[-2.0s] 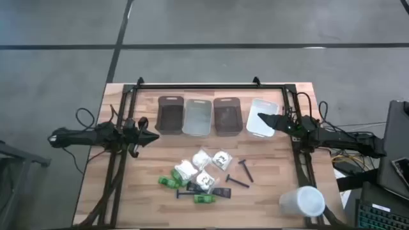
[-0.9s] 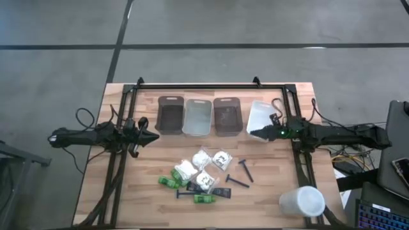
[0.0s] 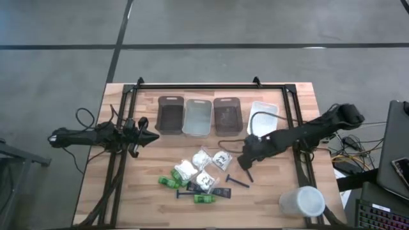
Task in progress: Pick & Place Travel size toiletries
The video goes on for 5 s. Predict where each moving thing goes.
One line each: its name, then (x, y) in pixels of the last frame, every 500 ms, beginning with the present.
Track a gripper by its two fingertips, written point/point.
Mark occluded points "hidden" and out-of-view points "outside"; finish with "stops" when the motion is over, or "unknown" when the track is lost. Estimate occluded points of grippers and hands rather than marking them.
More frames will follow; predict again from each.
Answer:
dark blue razor: (246, 170) (246, 170) (246, 170) (240, 160) hidden hidden (219, 120) stops
robot's right gripper: (242, 162)/(253, 155) (239, 170)/(248, 165) (243, 170)/(247, 168) (239, 164)/(240, 164) (233, 121)/(234, 121) (227, 112)/(228, 112) (221, 115)/(225, 115) (215, 114)/(222, 110) (213, 123)/(218, 119) (223, 160)/(226, 156) (229, 179)/(232, 171)

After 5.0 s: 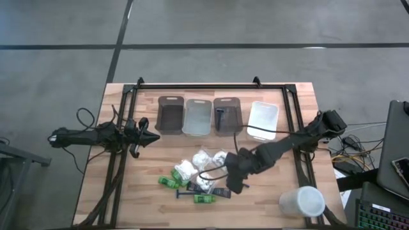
robot's right gripper: (229, 178)/(232, 171) (229, 187)/(231, 173) (232, 185)/(235, 173) (230, 184)/(233, 174) (228, 184)/(230, 176) (228, 186)/(231, 175) (230, 186)/(234, 173) (232, 183)/(235, 175) (234, 181)/(235, 180) (231, 179)/(231, 178) (226, 142)/(226, 142)

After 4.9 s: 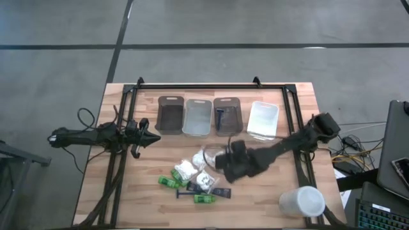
robot's right gripper: (225, 152)/(225, 152) (231, 112)/(232, 112) (231, 112)/(231, 111) (229, 115)/(230, 114) (231, 111)/(234, 111) (227, 114)/(236, 112) (223, 129)/(233, 123) (219, 142)/(228, 133) (215, 165)/(221, 156) (217, 177)/(222, 170) (218, 200)/(221, 192)

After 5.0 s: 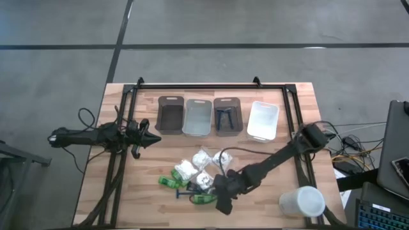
robot's right gripper: (218, 200)/(221, 192) (220, 200)/(221, 189) (220, 197)/(221, 184) (215, 196)/(215, 182) (213, 190)/(214, 179) (214, 190)/(215, 181) (219, 190)/(219, 187) (226, 184)/(227, 182) (231, 177)/(233, 177) (244, 153)/(246, 153) (263, 124)/(265, 125)

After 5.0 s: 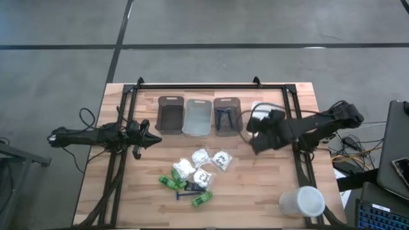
robot's left gripper: (161, 140)/(161, 141) (161, 140)/(161, 141) (161, 140)/(161, 141) (161, 140)/(161, 141) (161, 140)/(161, 141) (162, 141)/(161, 141) (161, 140)/(161, 141) (161, 140)/(161, 141) (159, 137)/(159, 137) (157, 164)/(157, 164) (161, 166)/(161, 167)
robot's right gripper: (263, 124)/(265, 125) (265, 119)/(268, 120) (262, 123)/(267, 124) (248, 119)/(256, 119) (222, 145)/(228, 140) (202, 177)/(205, 170) (200, 188)/(203, 181) (201, 190)/(204, 183) (202, 191)/(204, 185) (204, 188)/(207, 181) (208, 184)/(212, 176)

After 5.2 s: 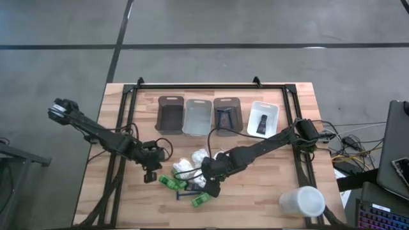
small green bottle: (169, 182) (169, 182) (169, 182) (169, 182) (170, 180) (170, 162) (167, 132) (170, 128) (173, 124) stops
robot's left gripper: (163, 168)/(163, 168) (166, 167)/(163, 176) (169, 175)/(164, 186) (170, 178)/(166, 188) (169, 179)/(167, 185) (170, 161)/(172, 165) (163, 129)/(167, 130) (165, 115)/(169, 115) (168, 117)/(175, 116) (171, 123)/(177, 125) (173, 141)/(176, 147)
robot's right gripper: (208, 184)/(212, 176) (208, 185)/(212, 175) (208, 185)/(213, 174) (209, 182)/(214, 168) (211, 180)/(216, 167) (213, 164)/(219, 154) (216, 158)/(221, 149) (217, 153)/(223, 144) stops

